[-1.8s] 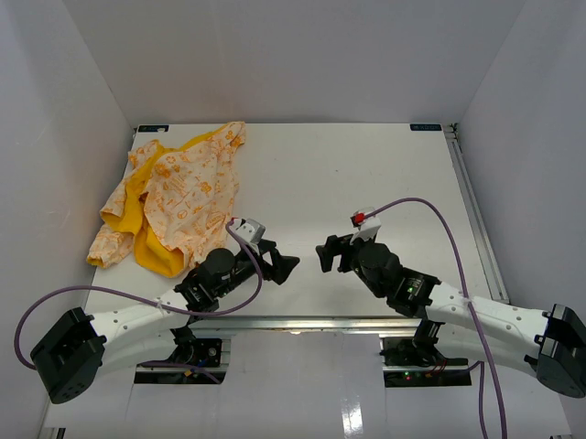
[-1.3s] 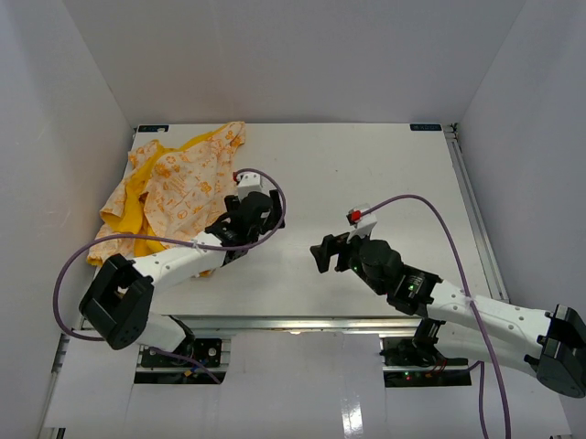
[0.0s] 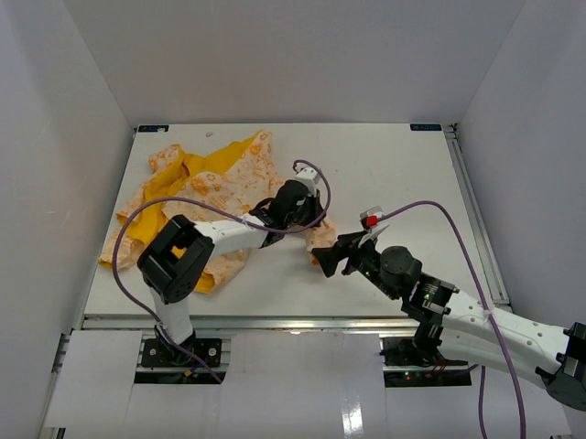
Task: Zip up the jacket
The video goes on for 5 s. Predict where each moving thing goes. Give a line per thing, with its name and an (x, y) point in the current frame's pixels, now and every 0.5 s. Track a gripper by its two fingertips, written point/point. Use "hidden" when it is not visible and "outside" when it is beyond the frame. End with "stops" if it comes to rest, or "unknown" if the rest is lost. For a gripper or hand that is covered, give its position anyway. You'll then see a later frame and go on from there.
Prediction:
yellow and orange patterned jacket: (206, 212) (235, 214) (237, 214) (261, 219) (291, 225) (304, 229) stops
robot's left gripper: (324, 213)/(324, 213) (343, 196)/(360, 200) (251, 216)/(275, 213) (288, 238)/(288, 238) (346, 235)/(347, 236) (287, 203)/(303, 203) (267, 221)/(282, 222) (274, 234)/(282, 235) (290, 236)/(293, 237) (293, 241)/(293, 241) (295, 241)/(295, 241)
robot's right gripper: (313, 249)/(336, 237) (317, 248)/(340, 236) (319, 246)/(342, 235) (319, 246)/(343, 235) (319, 246)/(343, 236) (319, 246)/(344, 235) (319, 246)/(343, 235) (317, 248)/(341, 236) (319, 239)/(344, 229) (301, 261)/(322, 245) (299, 264)/(314, 251)

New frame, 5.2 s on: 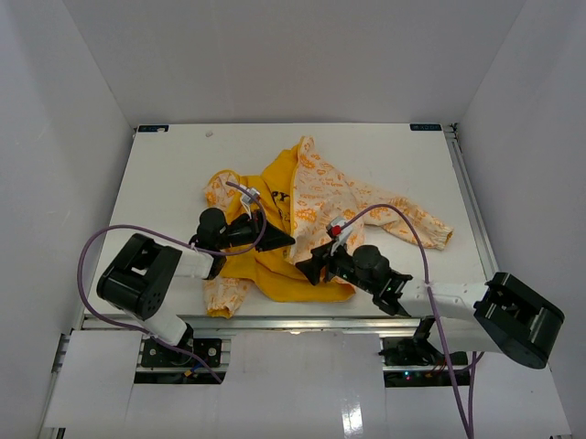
yellow and orange patterned jacket: (304, 229) (304, 229) (304, 229) (304, 229) (304, 229) (304, 229) (304, 230) (305, 231) (309, 233) (318, 237) (317, 237)
robot's left gripper: (295, 240)/(295, 240) (295, 241)/(295, 241) (295, 240)/(295, 240) (295, 241)/(295, 241) (294, 241)/(294, 241) (294, 241)/(294, 241) (276, 221)/(285, 221) (210, 226)/(224, 216) (247, 222)/(247, 222) (274, 227)/(281, 227) (235, 228)/(250, 224)
robot's right gripper: (295, 263)/(309, 251) (285, 254)/(297, 244) (288, 250)/(293, 246) (290, 249)/(291, 249) (290, 250)/(293, 247) (290, 251)/(291, 251) (308, 259)/(308, 259) (318, 260)/(318, 260) stops

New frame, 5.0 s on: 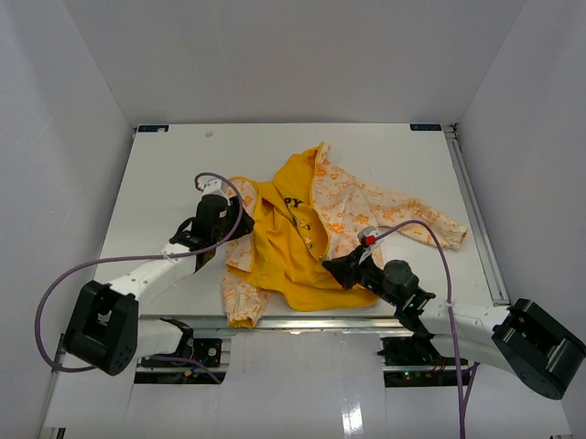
robot's left gripper: (238, 225)/(252, 221) (234, 244)/(247, 242) (235, 260)/(244, 258) (227, 201)/(227, 201) (289, 248)/(289, 248) (246, 181)/(265, 176) (193, 194)/(206, 182) (208, 222)/(216, 211) (216, 209)/(223, 201) (216, 201)/(216, 201) (215, 201)/(220, 198)
robot's right gripper: (322, 262)/(322, 262) (323, 263)/(323, 263) (324, 261)/(324, 261) (324, 261)/(324, 261) (329, 255)/(329, 255) (331, 254)/(331, 254) (329, 258)/(329, 258) (329, 257)/(329, 257) stops

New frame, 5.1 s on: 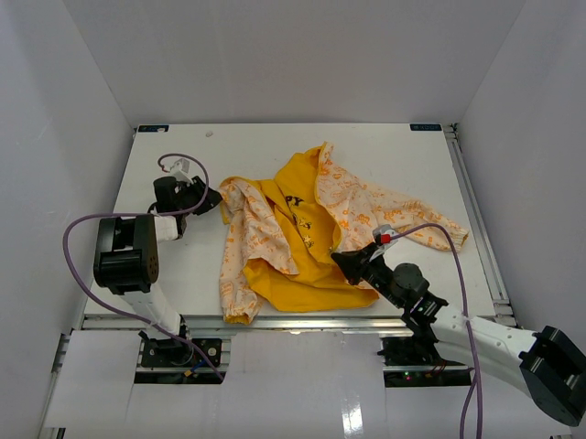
yellow and orange patterned jacket: (315, 235) (315, 235) (315, 235) (315, 235) (314, 233) (310, 230) (306, 231) (297, 227) (298, 231) stops
robot's left gripper: (217, 197)/(222, 195) (211, 192)/(220, 189) (213, 196)/(221, 193) (216, 197)/(224, 193) (222, 196)/(222, 196) (216, 148)/(216, 148) (201, 150)/(201, 150) (215, 115)/(215, 115) (261, 142)/(273, 158) (228, 116)/(253, 126) (169, 181)/(185, 169)

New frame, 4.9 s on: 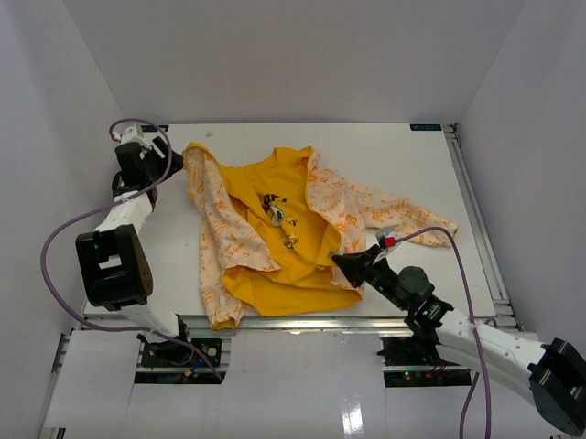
yellow and orange patterned jacket: (295, 231) (295, 231) (295, 228) (304, 226) (313, 223) (312, 225) (311, 225) (311, 225) (311, 225) (315, 233) (317, 244)
robot's left gripper: (163, 167)/(181, 156) (179, 177)/(193, 167) (189, 145)/(189, 145) (247, 135)/(247, 135) (283, 115)/(283, 115) (247, 148)/(262, 151) (259, 165)/(278, 166) (269, 250)/(287, 255) (271, 253)/(275, 254) (286, 250)/(286, 250) (295, 260)/(295, 260)
robot's right gripper: (333, 256)/(333, 256) (332, 257)/(332, 257) (331, 260)/(331, 260) (330, 260)/(330, 260) (330, 260)/(330, 260) (330, 260)/(330, 260) (329, 261)/(329, 261) (329, 261)/(329, 261) (329, 261)/(329, 261) (321, 267)/(321, 267) (308, 274)/(308, 274)

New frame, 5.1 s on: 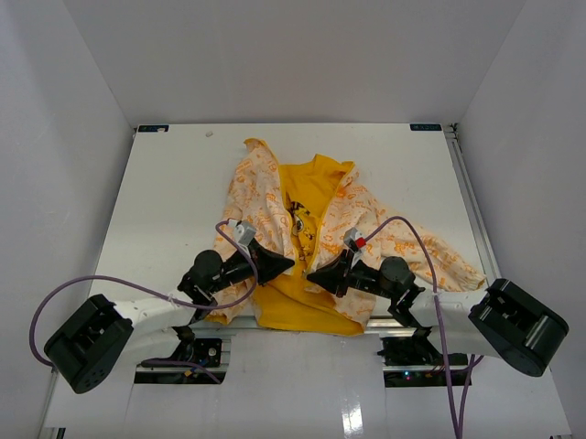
robot's left gripper: (294, 261)/(294, 261) (290, 262)/(290, 262) (292, 267)/(292, 267) (290, 260)/(290, 260) (289, 258)/(289, 258) (288, 258)/(288, 258) (288, 258)/(288, 258) (288, 257)/(288, 257) (288, 257)/(288, 257) (286, 255)/(286, 255) (282, 249)/(282, 249)
robot's right gripper: (306, 276)/(306, 276) (301, 280)/(301, 280) (297, 280)/(297, 280) (296, 280)/(296, 280) (294, 281)/(294, 281) (293, 285)/(293, 285) (292, 284)/(292, 284) (292, 282)/(292, 282) (292, 281)/(292, 281) (291, 276)/(291, 276) (291, 277)/(291, 277)

